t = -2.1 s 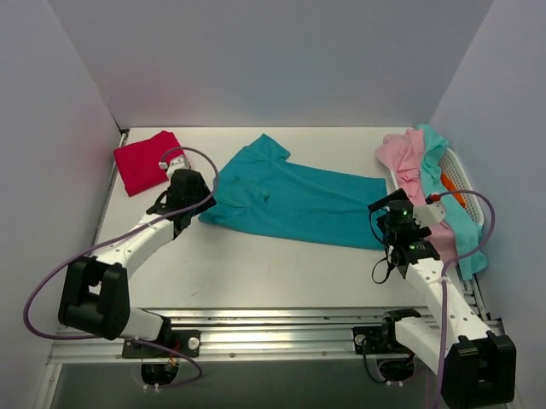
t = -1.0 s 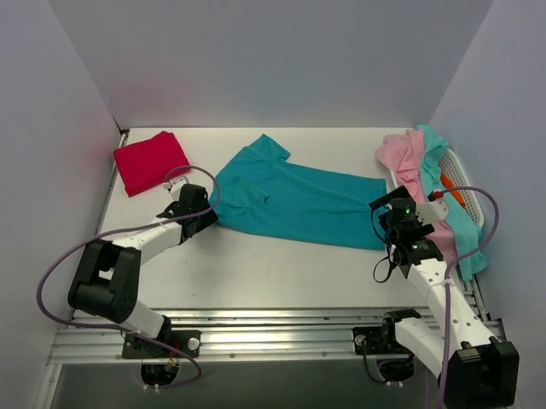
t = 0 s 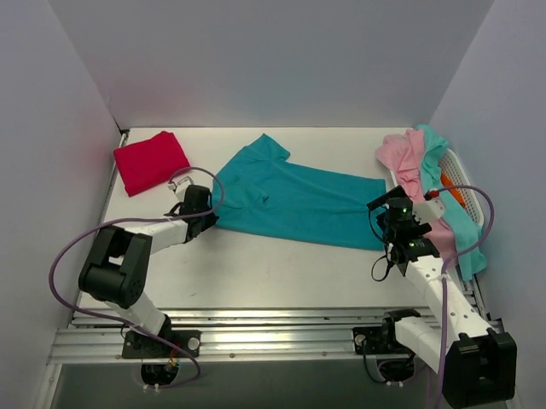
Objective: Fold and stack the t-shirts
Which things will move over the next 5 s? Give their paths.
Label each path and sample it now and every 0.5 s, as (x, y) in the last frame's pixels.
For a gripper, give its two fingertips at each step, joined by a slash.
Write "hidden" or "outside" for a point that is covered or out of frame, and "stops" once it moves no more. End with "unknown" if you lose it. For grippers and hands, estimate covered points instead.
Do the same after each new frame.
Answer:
teal t-shirt: (291, 201) (272, 212) (265, 217) stops
left gripper: (218, 219)/(215, 222) (201, 233)/(198, 237) (178, 194)/(200, 223) (210, 124)/(222, 152) (210, 120)/(221, 144) (214, 123)/(231, 147) (217, 132)/(234, 153) (225, 158)/(227, 162) stops
right gripper: (368, 204)/(380, 225) (370, 209)/(382, 229) (368, 204)/(381, 225) (351, 185)/(366, 206) (349, 186)/(365, 206) (352, 187)/(367, 207) (355, 188)/(370, 208) (356, 188)/(370, 209) (345, 170)/(358, 186) (339, 166)/(352, 180) (342, 173)/(350, 182)

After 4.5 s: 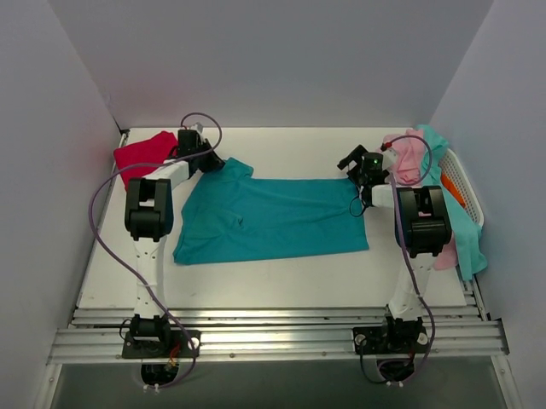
teal t-shirt: (265, 217) (265, 217) (265, 217) (266, 216) (267, 214) (269, 219) (275, 225) (279, 228) (279, 227) (280, 214) (282, 205)
left gripper: (223, 161)/(224, 164) (223, 161)/(224, 164) (223, 161)/(224, 164) (219, 159)/(221, 162) (213, 154)/(214, 157) (201, 169)/(202, 173) (212, 200)/(219, 220) (220, 218)/(229, 243) (227, 229)/(228, 238) (219, 217)/(218, 221) (221, 186)/(220, 190)
right gripper: (339, 166)/(352, 180) (342, 174)/(350, 183) (345, 181)/(348, 186) (347, 179)/(350, 183) (352, 172)/(355, 176) (357, 183)/(360, 187) (356, 200)/(365, 211) (351, 201)/(364, 218) (344, 201)/(356, 216) (347, 209)/(350, 214) (346, 222)/(349, 227)

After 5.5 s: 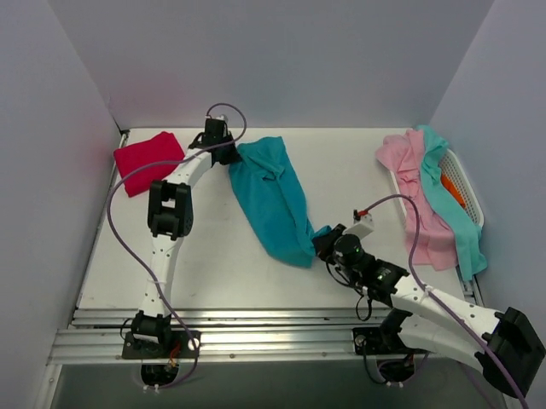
teal t-shirt: (275, 200) (272, 209) (271, 214) (271, 214) (272, 220) (273, 228) (272, 227) (275, 214) (277, 207) stops
left gripper: (239, 156)/(238, 160) (246, 132)/(256, 152) (245, 133)/(259, 162) (250, 201)/(259, 233) (268, 239)/(273, 274) (252, 249)/(259, 285) (242, 254)/(248, 291) (243, 257)/(249, 292) (250, 255)/(256, 290) (272, 242)/(277, 276) (278, 233)/(283, 267)
right gripper: (313, 240)/(316, 246) (281, 267)/(290, 276) (278, 270)/(289, 283) (300, 247)/(314, 260) (299, 240)/(315, 253) (301, 235)/(316, 247) (295, 237)/(306, 246) (291, 208)/(298, 214) (288, 192)/(297, 200) (300, 193)/(314, 205) (315, 201)/(332, 214)

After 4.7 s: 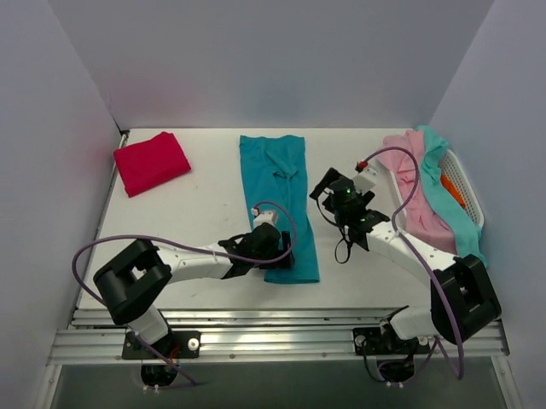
teal t-shirt: (278, 206) (278, 206) (278, 206) (278, 206) (278, 204) (277, 203) (276, 203) (274, 204) (272, 205) (270, 199) (268, 193)
left gripper: (288, 233)/(292, 266) (270, 234)/(276, 269) (267, 248)/(271, 273) (270, 265)/(269, 275) (274, 267)/(272, 273) (267, 268)/(265, 273) (262, 268)/(259, 273) (257, 270)/(255, 275) (252, 272)/(250, 276) (246, 254)/(244, 258) (240, 234)/(238, 239)
right gripper: (311, 197)/(328, 209) (318, 207)/(334, 219) (313, 222)/(328, 234) (307, 236)/(323, 248) (301, 261)/(318, 272) (303, 271)/(314, 278) (304, 276)/(310, 281) (304, 275)/(309, 280) (305, 274)/(307, 279) (298, 255)/(301, 260) (291, 235)/(294, 241)

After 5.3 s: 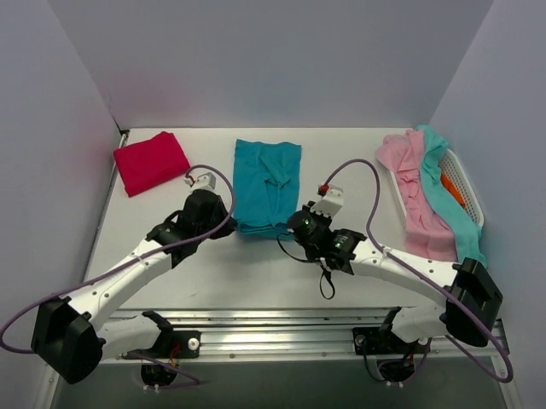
teal t-shirt: (267, 189) (265, 188) (264, 180) (264, 179) stops
left gripper: (236, 222)/(235, 228) (233, 202)/(232, 207) (226, 150)/(242, 173) (205, 126)/(232, 151) (218, 136)/(241, 161) (237, 133)/(259, 159) (246, 141)/(264, 166) (247, 146)/(264, 171) (252, 168)/(257, 178) (251, 181)/(252, 185) (246, 178)/(247, 182)
right gripper: (288, 224)/(290, 229) (274, 198)/(277, 202) (275, 177)/(286, 184) (288, 166)/(304, 177) (283, 201)/(301, 211) (293, 202)/(311, 212) (302, 210)/(319, 221) (310, 210)/(327, 221) (318, 211)/(333, 222) (324, 211)/(340, 222) (328, 211)/(343, 222)

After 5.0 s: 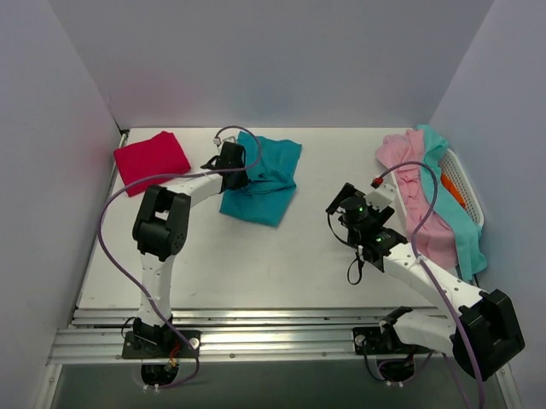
teal t-shirt: (260, 179) (260, 179) (260, 179) (260, 179) (260, 179) (260, 179) (260, 179) (254, 181) (246, 187) (243, 191) (241, 194)
left gripper: (247, 180)/(247, 184) (234, 122)/(236, 127) (216, 150)/(228, 178) (210, 166)/(225, 195) (218, 175)/(233, 203) (222, 176)/(235, 204) (227, 194)/(230, 202) (219, 195)/(219, 199) (219, 204)/(218, 209) (215, 214)/(213, 219) (211, 222)/(209, 226)
right gripper: (328, 211)/(343, 222) (330, 210)/(345, 222) (309, 217)/(325, 227) (273, 229)/(290, 235) (262, 223)/(279, 230) (261, 218)/(277, 226) (263, 214)/(279, 223) (263, 213)/(279, 222) (264, 214)/(280, 223) (253, 230)/(269, 237) (242, 244)/(260, 249)

